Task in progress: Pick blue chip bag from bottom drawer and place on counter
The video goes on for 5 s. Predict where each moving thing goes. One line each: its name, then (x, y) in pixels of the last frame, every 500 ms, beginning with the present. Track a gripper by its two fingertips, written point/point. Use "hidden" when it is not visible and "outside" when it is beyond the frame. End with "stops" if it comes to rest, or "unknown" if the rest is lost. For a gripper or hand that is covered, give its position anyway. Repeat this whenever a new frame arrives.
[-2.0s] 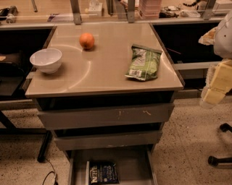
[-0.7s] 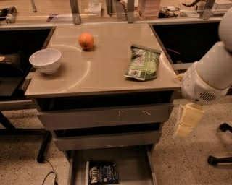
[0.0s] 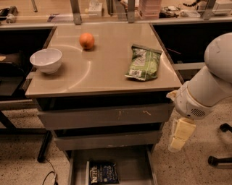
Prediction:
robot gripper: (173, 150)/(167, 96) (164, 164)/(161, 112) (152, 178)/(153, 132) (144, 184)/(146, 145) (140, 184)/(142, 147) (133, 184)/(135, 147) (125, 184)/(127, 147) (120, 184)/(122, 150) (114, 184)/(115, 154) (112, 184)/(113, 158) (110, 184)/(110, 160)

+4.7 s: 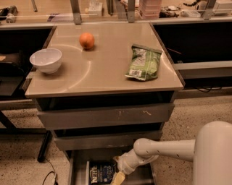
robot gripper: (112, 184)/(113, 158) (108, 184)/(108, 160) (106, 184)/(105, 161) (103, 184)/(102, 161) (103, 184)/(103, 160) (104, 184)/(104, 160) (104, 184)/(106, 159) (105, 184)/(107, 159) (105, 184)/(107, 160) (105, 184)/(106, 162) (104, 184)/(105, 164)

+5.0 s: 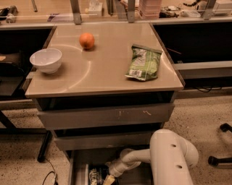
blue chip bag: (101, 177) (102, 178) (103, 179) (106, 180) (111, 178) (117, 175) (118, 174) (117, 173) (115, 171) (113, 168) (113, 164)
robot gripper: (104, 184)/(105, 164) (104, 184)/(105, 167) (104, 183)/(105, 171) (106, 182)/(107, 172) (111, 180)/(114, 170) (116, 178)/(119, 168) (117, 177)/(120, 166) (117, 176)/(119, 165) (115, 175)/(118, 162) (113, 172)/(115, 158) (113, 168)/(115, 154)

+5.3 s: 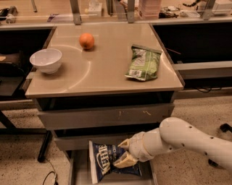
blue chip bag: (113, 161) (110, 152) (109, 148) (108, 142) (106, 126) (104, 111) (98, 98) (94, 76) (94, 59) (96, 54) (95, 53)
robot gripper: (113, 164)/(116, 149) (111, 155)/(113, 139) (110, 151)/(112, 134) (109, 145)/(111, 128) (107, 130)/(109, 112) (105, 115)/(107, 96) (99, 102)/(102, 83) (95, 80)/(99, 62) (95, 64)/(100, 48) (96, 58)/(101, 42) (95, 58)/(100, 42)

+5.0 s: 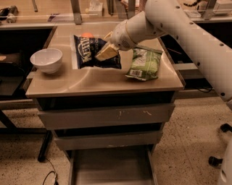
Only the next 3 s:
blue chip bag: (95, 53) (93, 55) (92, 57) (92, 58) (92, 58) (93, 53) (97, 44)
robot gripper: (95, 58)/(100, 42) (93, 60)/(98, 45) (91, 62)/(97, 48) (91, 62)/(97, 49) (91, 62)/(97, 48) (92, 64)/(98, 45) (94, 72)/(99, 39)

